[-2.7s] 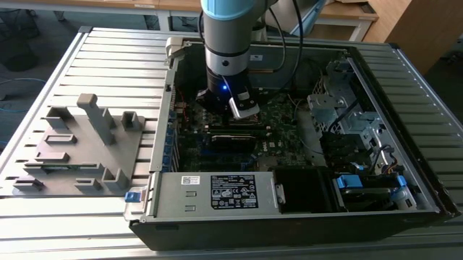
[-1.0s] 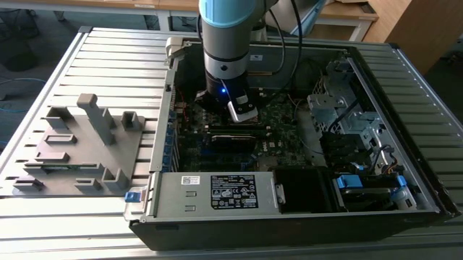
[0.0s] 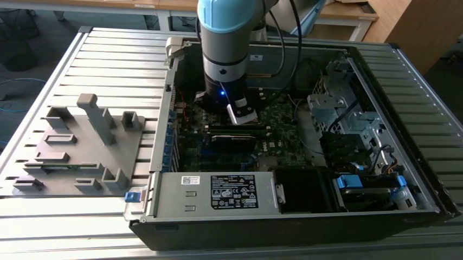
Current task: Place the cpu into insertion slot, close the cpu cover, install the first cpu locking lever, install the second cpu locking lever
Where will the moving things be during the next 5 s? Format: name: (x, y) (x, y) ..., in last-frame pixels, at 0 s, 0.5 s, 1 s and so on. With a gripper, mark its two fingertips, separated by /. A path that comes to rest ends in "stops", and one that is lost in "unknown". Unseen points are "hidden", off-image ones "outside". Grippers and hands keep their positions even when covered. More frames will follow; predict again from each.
gripper: (226, 123)/(226, 123) (226, 122)/(226, 122) (226, 122)/(226, 122) (226, 121)/(226, 121) (226, 120)/(226, 120) (226, 116)/(226, 116) (227, 111)/(226, 111) (227, 109)/(227, 109) (230, 109)/(230, 109) (235, 109)/(235, 109) (236, 110)/(236, 110)

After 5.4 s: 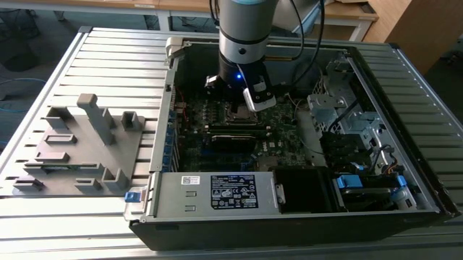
gripper: (236, 111)/(236, 111) (236, 112)/(236, 112) (236, 114)/(236, 114) (235, 116)/(235, 116) (232, 118)/(232, 118) (231, 120)/(231, 120) (230, 123)/(230, 123) stops

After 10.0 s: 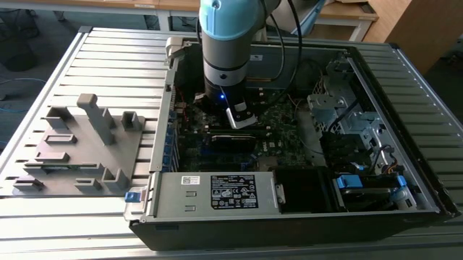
gripper: (225, 123)/(225, 123) (225, 123)/(225, 123) (225, 121)/(225, 121) (225, 118)/(225, 118) (227, 118)/(227, 118) (234, 118)/(233, 118) (237, 118)/(237, 118) (237, 115)/(237, 115) (237, 111)/(237, 111) stops

